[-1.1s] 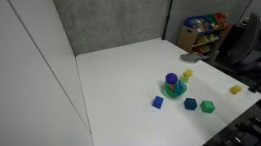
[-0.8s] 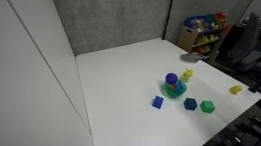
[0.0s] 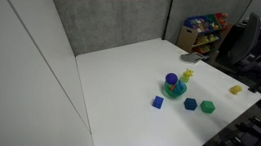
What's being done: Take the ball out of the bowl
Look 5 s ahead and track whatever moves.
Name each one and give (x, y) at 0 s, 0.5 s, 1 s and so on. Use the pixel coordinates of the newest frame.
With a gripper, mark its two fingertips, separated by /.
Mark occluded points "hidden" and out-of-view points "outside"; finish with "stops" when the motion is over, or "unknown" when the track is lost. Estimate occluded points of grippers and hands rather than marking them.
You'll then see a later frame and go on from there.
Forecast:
purple spiky ball: (171, 79) (171, 79) (171, 79) (171, 79) (171, 79) (171, 79) (171, 79) (172, 79) (170, 76) (171, 69) (181, 67)
gripper: outside/(250, 61) (236, 56)/(222, 60) (209, 59)/(198, 63) (193, 64)/(183, 67) (184, 69)/(176, 73) (178, 71)/(170, 76) (177, 73)/(169, 78) (175, 75)/(168, 80) (173, 74)/(167, 78) (171, 66)/(165, 70) (183, 61)/(177, 64)

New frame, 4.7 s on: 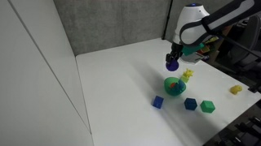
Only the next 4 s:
purple spiky ball: (172, 65) (188, 68) (204, 71) (214, 71) (211, 76) (203, 83) (198, 86) (193, 89) (190, 90)
gripper: (175, 63)/(169, 66) (191, 62)/(185, 64) (209, 68)/(202, 71) (218, 70)/(210, 72) (214, 74)/(207, 76) (213, 73)/(203, 76) (212, 67)/(201, 71) (213, 57)/(202, 61) (227, 50)/(216, 53)

